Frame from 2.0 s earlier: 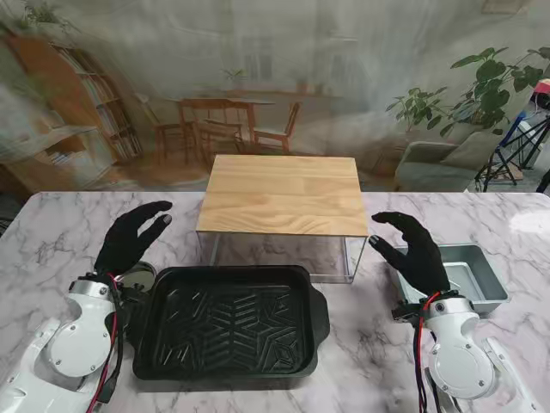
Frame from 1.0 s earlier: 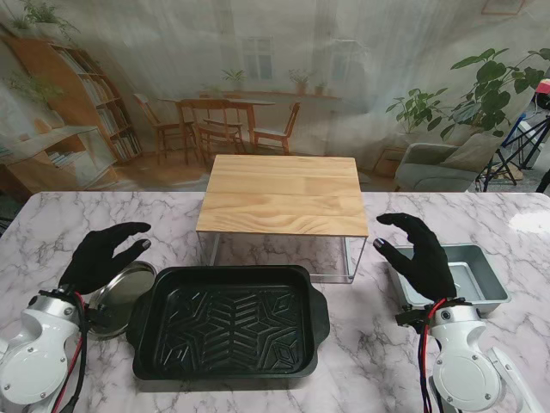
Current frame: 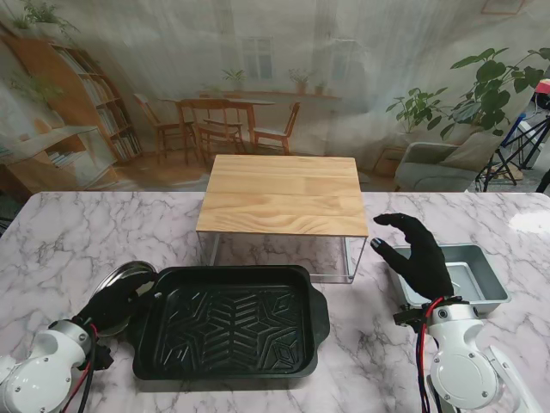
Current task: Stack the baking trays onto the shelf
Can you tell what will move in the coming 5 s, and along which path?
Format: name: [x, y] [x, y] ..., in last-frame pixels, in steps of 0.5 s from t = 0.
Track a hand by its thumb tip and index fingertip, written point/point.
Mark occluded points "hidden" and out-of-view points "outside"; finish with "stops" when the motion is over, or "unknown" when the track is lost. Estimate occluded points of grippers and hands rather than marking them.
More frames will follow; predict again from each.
black roasting pan: [229, 324] [232, 324] [244, 329] [257, 333] [269, 337] stops
left hand: [160, 294]/[158, 275] [167, 300]/[167, 283] [181, 303]/[181, 288] [193, 307]/[192, 292] [205, 310]/[202, 296] [202, 307]/[200, 290] [198, 293]/[196, 274] [191, 260]/[190, 240] [184, 227]/[184, 206] stops
right hand: [372, 242]/[374, 219] [374, 240]/[375, 218] [375, 240]/[377, 218] [377, 241]/[378, 218] [378, 241]/[380, 218] [379, 241]/[380, 218] [382, 243]/[383, 220] [387, 247]/[388, 224] [393, 252]/[393, 227] [409, 276]/[411, 243] [428, 306]/[432, 263]

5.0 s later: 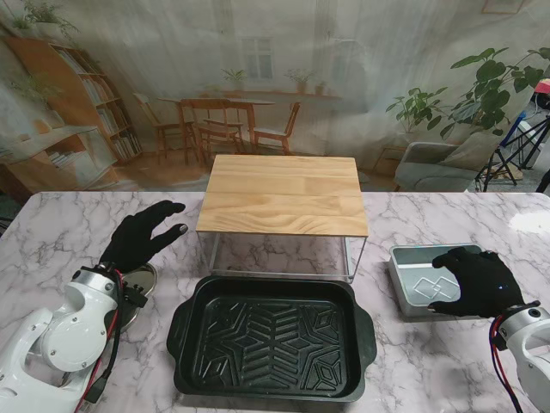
rectangular silver baking tin: [447, 279] [447, 279] [447, 279] [447, 279] [446, 274] [447, 272] [445, 270] [443, 269] [446, 269] [435, 293] [392, 311]
right hand: [429, 307]/[433, 263] [435, 315]/[430, 275] [440, 317]/[422, 287] [441, 316]/[417, 298] [436, 311]/[418, 294] [431, 307]/[417, 288] [429, 303]/[419, 285] [427, 299]/[421, 283] [429, 305]/[424, 290] [419, 332]/[413, 317] [381, 348]/[372, 331]

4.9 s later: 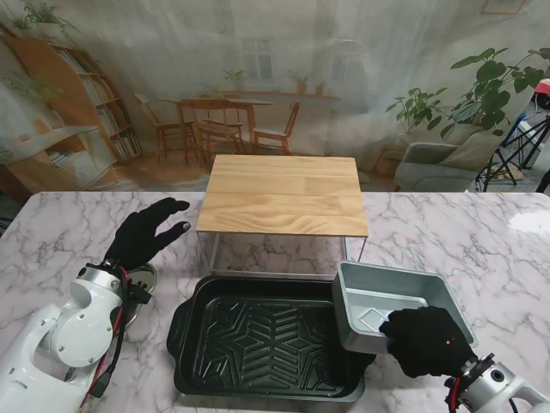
rectangular silver baking tin: [400, 308] [362, 323] [322, 324] [306, 322] stops
right hand: [388, 345]/[380, 329] [355, 357]/[344, 340] [321, 356]/[309, 338] [305, 352]/[292, 333] [298, 353]/[284, 335] [295, 352]/[279, 337] [288, 360]/[279, 342] [294, 350]/[287, 329] [322, 332]/[317, 308] [380, 312]/[379, 286] [390, 274]/[392, 255]

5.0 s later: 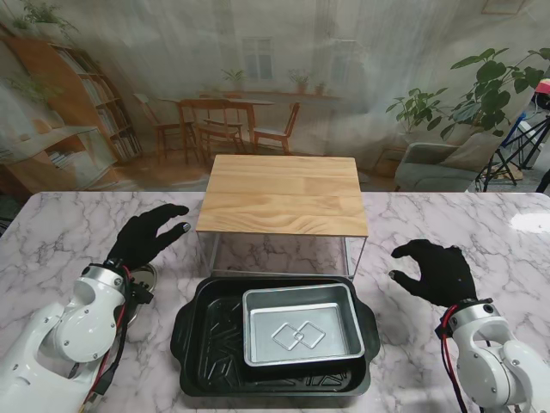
left hand: [189, 225]/[188, 210] [189, 226]/[188, 212] [167, 234]/[163, 218] [127, 248]/[119, 226] [119, 261]/[101, 238] [117, 274]/[100, 257] [119, 277]/[103, 263] [116, 280]/[106, 265] [111, 285]/[103, 265] [109, 286]/[104, 270] [111, 286]/[107, 271]

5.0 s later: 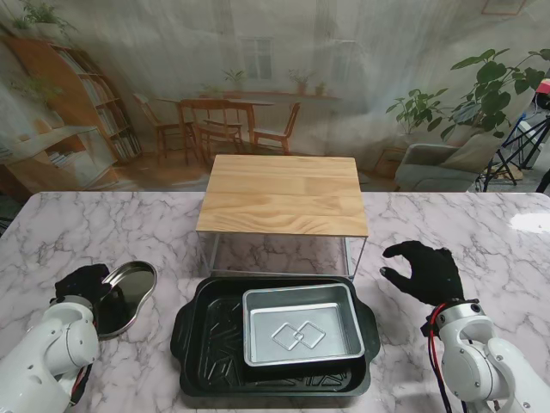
kidney-shaped steel tray: [120, 299] [120, 300] [120, 301] [120, 303] [112, 304] [114, 300] [114, 297] [112, 290] [109, 300] [106, 315] [118, 324]
left hand: [111, 286]/[107, 271] [113, 288]/[108, 271] [116, 290]/[108, 271] [115, 291]/[108, 271] [111, 287]/[109, 267] [111, 280]/[109, 263] [107, 279]/[105, 262] [104, 273]/[99, 257] [104, 282]/[100, 265] [105, 293]/[103, 275] [121, 299]/[122, 280]

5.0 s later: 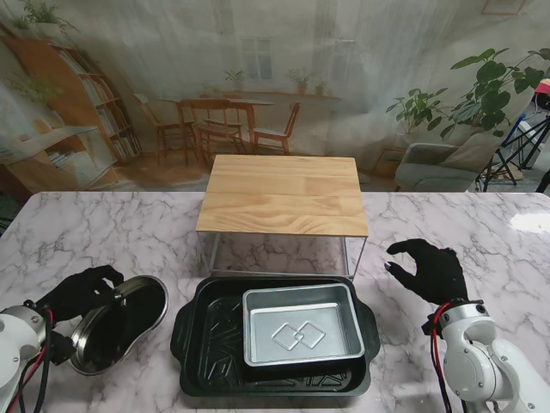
kidney-shaped steel tray: [118, 324] [147, 338] [175, 340] [203, 342] [230, 334] [256, 324] [278, 314] [287, 315] [297, 317] [298, 324] [298, 326]
left hand: [121, 299]/[122, 280] [156, 311]/[159, 291] [185, 313]/[191, 293] [215, 314]/[223, 294] [242, 306]/[252, 287] [265, 297]/[275, 280] [284, 288]/[294, 273] [295, 289]/[303, 274] [307, 289]/[319, 276] [292, 279]/[300, 263] [249, 271]/[254, 251]

